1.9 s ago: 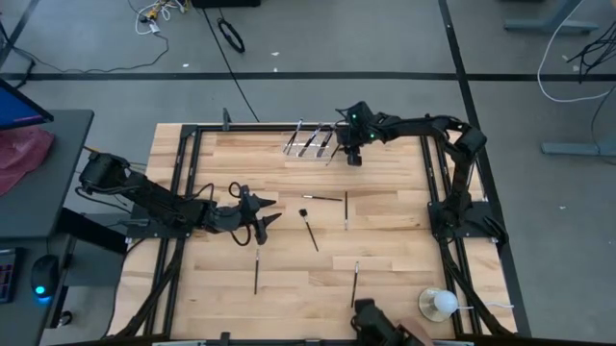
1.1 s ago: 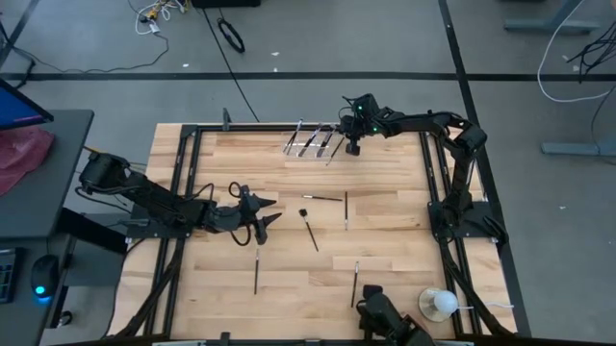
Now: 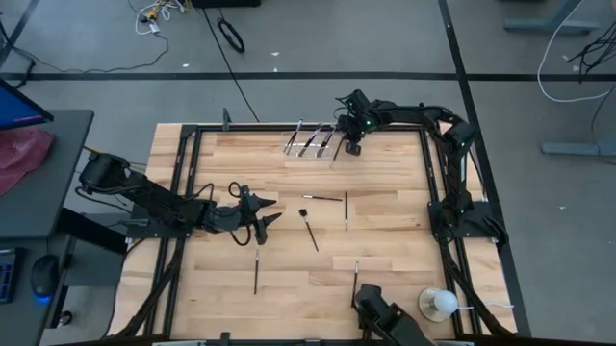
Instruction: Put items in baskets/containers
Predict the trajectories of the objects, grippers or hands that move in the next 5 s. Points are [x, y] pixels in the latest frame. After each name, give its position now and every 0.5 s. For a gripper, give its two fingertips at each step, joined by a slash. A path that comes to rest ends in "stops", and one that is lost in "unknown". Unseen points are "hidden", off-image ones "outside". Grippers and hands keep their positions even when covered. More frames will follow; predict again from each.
thin black makeup brush: [337, 152] [343, 152] [343, 153] [343, 153] [343, 153] [339, 159] [347, 175] [348, 183] [349, 190] [350, 198] [351, 196]
robot's right gripper: [344, 140]/[344, 140] [345, 153]/[345, 153] [355, 143]/[355, 143] [346, 164]/[351, 157] [347, 165]/[351, 161] [350, 172]/[350, 172] [363, 188]/[363, 188] [366, 203]/[366, 203] stops

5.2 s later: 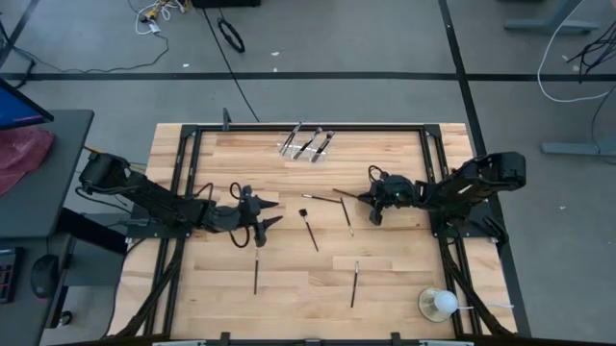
thin black makeup brush: [350, 195] [343, 195] [332, 198] [321, 200] [316, 206] [309, 194] [310, 196] [311, 200] [317, 176] [321, 145] [311, 145]
robot's left gripper: [279, 205]/[283, 217] [298, 195]/[300, 208] [314, 193]/[316, 208] [318, 200]/[318, 204] [317, 206]/[317, 207] [304, 196]/[304, 196] [308, 202]/[308, 203] [308, 202]/[308, 203] [305, 204]/[305, 214] [298, 207]/[300, 217] [298, 206]/[300, 216]
robot's right gripper: [362, 201]/[362, 200] [351, 199]/[351, 199] [331, 203]/[331, 203] [330, 205]/[330, 205] [331, 204]/[331, 200] [340, 203]/[342, 191] [317, 205]/[317, 193] [315, 201]/[314, 198] [319, 180]/[319, 179] [319, 139]/[320, 138] [308, 137]/[308, 136]

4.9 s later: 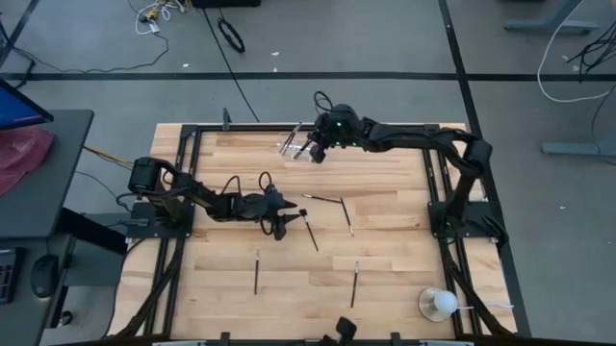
robot's right gripper: [309, 136]/[309, 135] [308, 139]/[309, 138] [310, 138]/[313, 135] [316, 149]/[317, 146] [317, 131]/[318, 131] [308, 166]/[308, 166] [326, 206]/[327, 204] [319, 200]/[321, 192] [319, 200]/[320, 193] [323, 198]/[324, 196] [316, 191]/[316, 191]

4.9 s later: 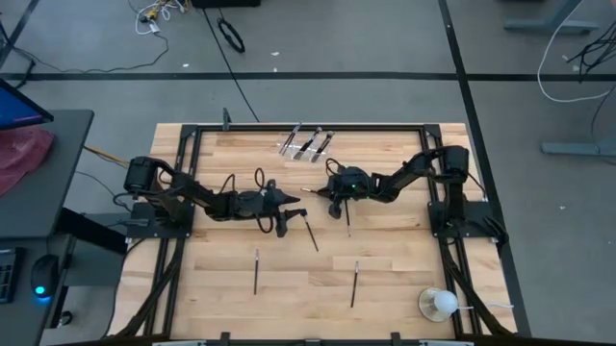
fine-tipped black makeup brush: [320, 193] [312, 201] [304, 210] hidden hidden hidden hidden hidden [288, 143] stops
robot's left gripper: [301, 200]/[304, 210] [296, 198]/[298, 208] [298, 196]/[299, 208] [299, 205]/[299, 207] [301, 177]/[302, 178] [287, 125]/[288, 126] [286, 131]/[287, 132] [289, 136]/[290, 137] [289, 129]/[294, 134] [289, 144]/[294, 152] [302, 192]/[305, 201]
robot's right gripper: [319, 194]/[319, 194] [304, 186]/[304, 186] [302, 212]/[302, 211] [302, 212]/[302, 211] [318, 193]/[318, 189] [321, 196]/[321, 192] [321, 197]/[321, 192] [321, 197]/[321, 192] [321, 197]/[321, 192] [325, 202]/[325, 197] [349, 224]/[349, 212]

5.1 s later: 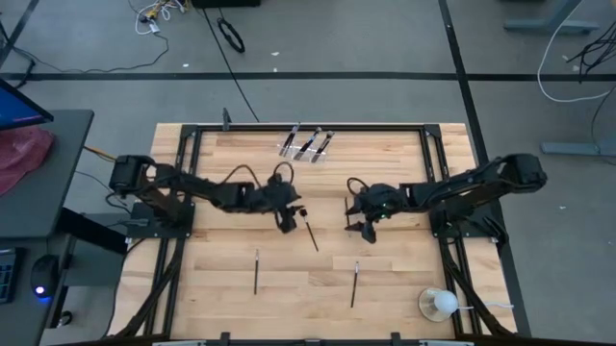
wide-headed black makeup brush: [309, 230] [310, 229] [310, 228] [311, 226] [310, 225] [311, 225] [314, 233] [318, 241] [321, 249] [322, 256] [322, 257]
robot's left gripper: [301, 197]/[304, 206] [290, 199]/[295, 206] [293, 223]/[296, 231] [291, 225]/[294, 234] [291, 225]/[294, 233] [291, 224]/[295, 232] [290, 225]/[293, 234] [281, 233]/[284, 243] [302, 253]/[300, 263] [305, 255]/[300, 272] [318, 265]/[313, 279]
robot's right gripper: [346, 228]/[346, 214] [317, 232]/[320, 218] [305, 232]/[309, 220] [309, 225]/[311, 220] [305, 224]/[308, 216] [305, 220]/[306, 216] [305, 218]/[305, 217] [310, 223]/[309, 223] [316, 259]/[315, 259] stops

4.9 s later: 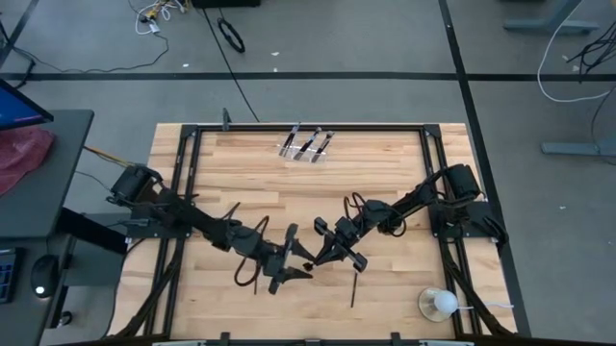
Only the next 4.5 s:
wide-headed black makeup brush: [322, 257] [321, 256] [313, 235] [303, 169] hidden hidden [290, 139] stops
robot's left gripper: [317, 262]/[312, 277] [315, 272]/[314, 276] [312, 244]/[312, 245] [303, 152]/[303, 153] [288, 122]/[289, 123] [291, 131]/[292, 133] [289, 129]/[294, 134] [286, 132]/[291, 140] [312, 191]/[314, 198] [299, 217]/[301, 223]
robot's right gripper: [316, 263]/[315, 263] [315, 264]/[315, 263] [315, 246]/[313, 243] [328, 208]/[329, 206] [327, 216]/[327, 213] [327, 216]/[327, 213] [327, 216]/[327, 213] [326, 214]/[326, 211] [337, 263]/[335, 254] [353, 273]/[360, 263]

